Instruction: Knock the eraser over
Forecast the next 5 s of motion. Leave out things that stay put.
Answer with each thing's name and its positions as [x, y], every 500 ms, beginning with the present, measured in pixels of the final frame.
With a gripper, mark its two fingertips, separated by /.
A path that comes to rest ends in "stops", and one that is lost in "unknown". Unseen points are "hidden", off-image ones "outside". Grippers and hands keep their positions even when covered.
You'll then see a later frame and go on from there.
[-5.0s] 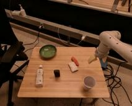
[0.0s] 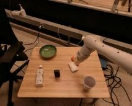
robot's right gripper: [76, 64]/[80, 63] [76, 64]/[80, 63] [73, 65]/[77, 64] [71, 65]/[75, 64] [69, 66]/[73, 65] [69, 66]/[73, 65] [65, 66]/[69, 65] [66, 68]/[70, 67] [64, 67]/[68, 66] [62, 68]/[66, 67] [64, 68]/[65, 68]

